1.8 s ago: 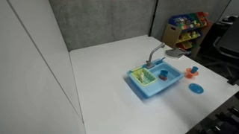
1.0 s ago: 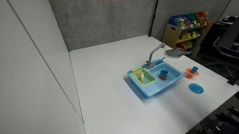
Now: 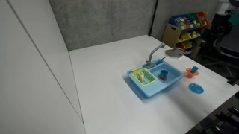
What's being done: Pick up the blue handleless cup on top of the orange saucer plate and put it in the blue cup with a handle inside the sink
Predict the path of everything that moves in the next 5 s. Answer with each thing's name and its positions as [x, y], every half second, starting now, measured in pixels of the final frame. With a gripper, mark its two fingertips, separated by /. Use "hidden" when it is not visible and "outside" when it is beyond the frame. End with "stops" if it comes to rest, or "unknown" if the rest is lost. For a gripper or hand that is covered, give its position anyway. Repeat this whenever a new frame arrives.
blue handleless cup: [194, 70] [194, 70] [194, 70] [194, 70] [194, 70] [194, 70] [194, 70] [194, 70] [194, 68] [195, 65] [188, 65]
gripper: [218, 43]/[205, 46] [213, 53]/[200, 53] [213, 60]/[199, 59] [212, 63]/[199, 61] [212, 63]/[198, 62] [206, 66]/[194, 65] [203, 67]/[191, 66] [202, 69]/[190, 69] [199, 71]/[191, 70] [197, 67]/[192, 67] [193, 63]/[187, 63]

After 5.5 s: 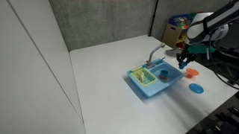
blue handleless cup: [182, 65] [183, 66] [176, 68] [169, 69] [167, 68] [167, 68] [166, 68] [165, 69] [165, 70] [165, 71] [164, 72]
gripper: [185, 66]/[180, 66] [186, 66]/[180, 66] [179, 67]/[174, 67] [171, 69]/[167, 70] [169, 67]/[165, 68] [170, 66]/[165, 68] [168, 67]/[164, 68] [168, 68]/[164, 69] [169, 69]/[165, 71] [169, 70]/[165, 71] [171, 68]/[163, 70]

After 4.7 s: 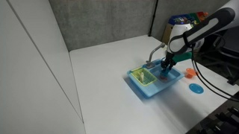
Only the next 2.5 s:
gripper: [170, 70]/[164, 71] [171, 67]/[162, 69] [176, 62]/[166, 64] [189, 55]/[179, 57] [211, 43]/[200, 46] [231, 25]/[219, 29]

